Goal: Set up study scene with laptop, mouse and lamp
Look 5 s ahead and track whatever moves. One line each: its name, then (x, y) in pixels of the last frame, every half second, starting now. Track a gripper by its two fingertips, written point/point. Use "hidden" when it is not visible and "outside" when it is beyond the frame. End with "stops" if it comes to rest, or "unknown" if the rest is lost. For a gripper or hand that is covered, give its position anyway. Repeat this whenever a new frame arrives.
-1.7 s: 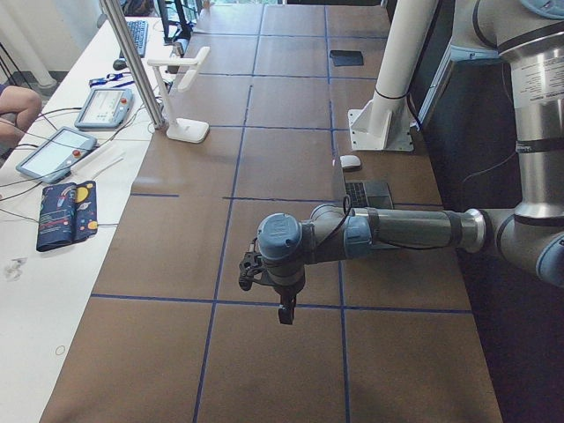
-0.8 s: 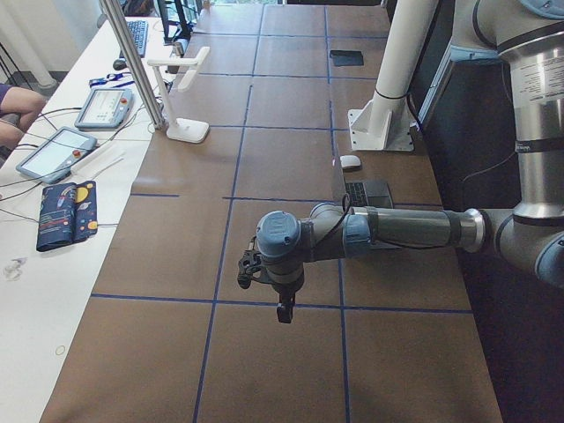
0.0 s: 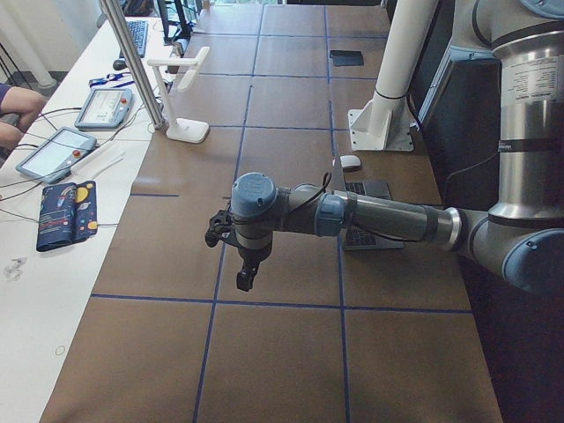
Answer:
grey laptop: (366, 210) (366, 210) (366, 210) (366, 210) (366, 210) (366, 210) (366, 210) (371, 206) (363, 204) (344, 204) (306, 191)
robot's left gripper: (249, 284)/(262, 255) (247, 243)/(267, 221) (269, 196)/(294, 181) (301, 171)/(327, 161) (320, 174)/(347, 166) (327, 181)/(352, 174) (330, 188)/(352, 182) (338, 183)/(343, 182) (332, 177)/(333, 177) (313, 177)/(315, 177) (277, 160)/(279, 160)

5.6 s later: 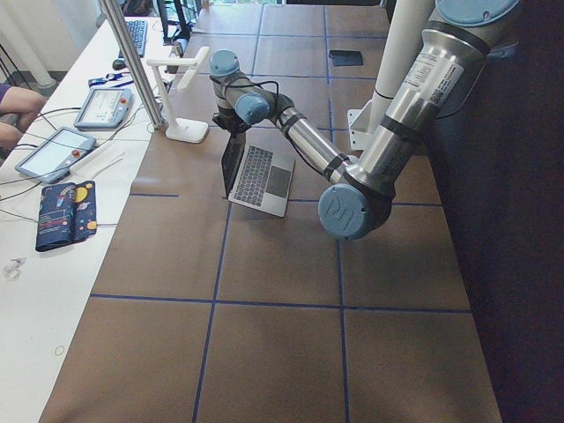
grey laptop: (256, 175) (246, 154) (242, 152) stops
robot's left gripper: (235, 137)/(237, 137) (224, 122)/(225, 123) (220, 120)/(222, 120) (216, 114)/(226, 115) (214, 112)/(228, 113) (227, 135)/(246, 132) (226, 194)/(251, 182) (229, 271)/(247, 246) (242, 287)/(253, 258) stops
robot's right gripper: (303, 1)/outside (303, 2)/outside (303, 2)/outside (303, 2)/outside (303, 2)/outside (303, 2)/outside (300, 3)/outside (300, 12)/(298, 5) (312, 30)/(312, 25) (328, 45)/(327, 39) (339, 54)/(337, 47)

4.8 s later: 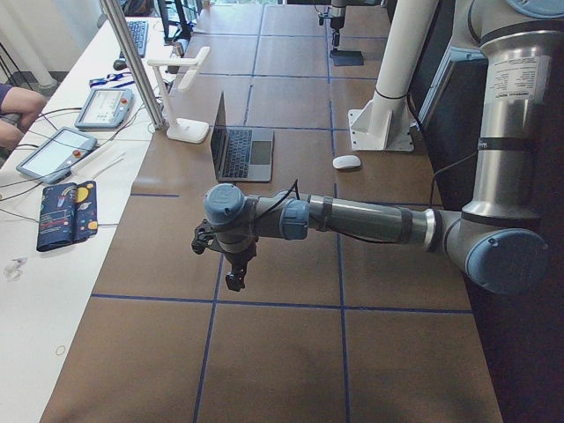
black mouse pad: (346, 58) (346, 58) (347, 59) (347, 59) (346, 60) (344, 61) (333, 67) (317, 77) (296, 88) (274, 99) (253, 109)
robot's right gripper: (335, 51)/(334, 44) (342, 52)/(341, 45) (347, 54)/(345, 47) (349, 56)/(348, 51) (348, 54)/(348, 54) (347, 54)/(347, 54) (339, 59)/(339, 59) (324, 70)/(324, 70) (298, 82)/(298, 82) (271, 98)/(271, 98) (257, 102)/(257, 102)

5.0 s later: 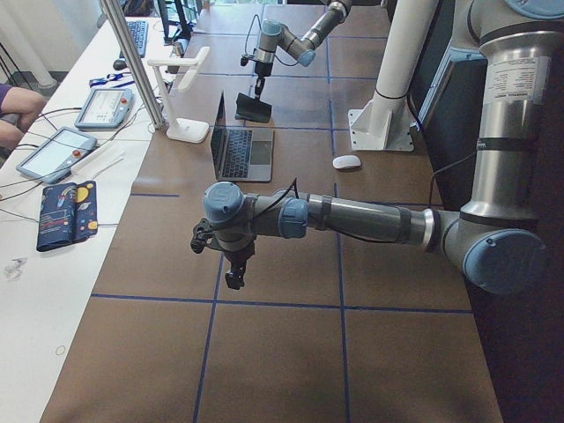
robot's left gripper: (241, 284)/(251, 255) (241, 283)/(251, 254) (238, 263)/(250, 236) (250, 218)/(262, 194) (276, 181)/(284, 159) (302, 163)/(308, 143) (322, 155)/(328, 138) (340, 160)/(341, 143) (352, 165)/(344, 150) stops
robot's right gripper: (257, 102)/(257, 102) (257, 102)/(257, 100) (254, 93)/(256, 86) (256, 70)/(255, 61) (267, 32)/(262, 24) (289, 4)/outside (299, 0)/outside stops

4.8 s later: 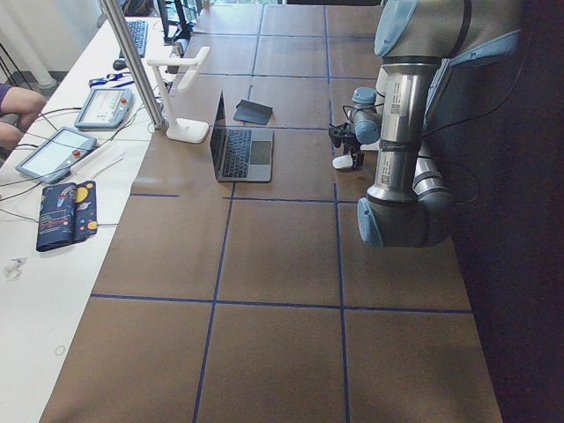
white computer mouse: (346, 162) (346, 162) (344, 160) (341, 157) (319, 137) (298, 117) (280, 104) (267, 105) (254, 106) stops
robot's left gripper: (353, 169)/(346, 154) (353, 168)/(345, 153) (350, 167)/(345, 156) (347, 164)/(343, 154) (336, 146)/(334, 136) (311, 122)/(311, 112) (279, 110)/(280, 100) (258, 105)/(260, 96) (255, 108)/(257, 99) (256, 105)/(259, 92) (273, 119)/(275, 104)

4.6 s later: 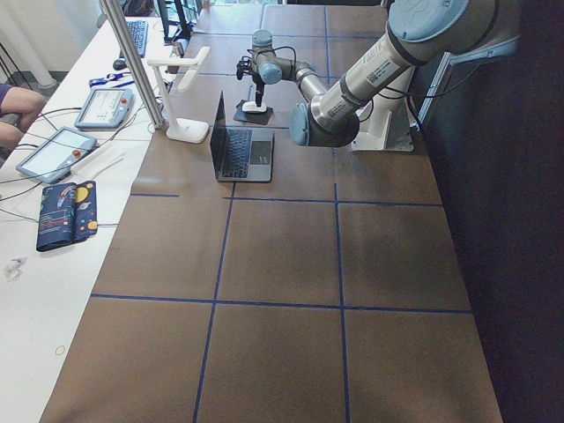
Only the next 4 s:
robot's left gripper: (259, 107)/(262, 93) (278, 124)/(280, 109) (280, 152)/(287, 136) (264, 197)/(276, 178) (267, 261)/(278, 235) (290, 305)/(293, 274) (296, 318)/(297, 286) (295, 314)/(296, 282) (294, 312)/(295, 280)

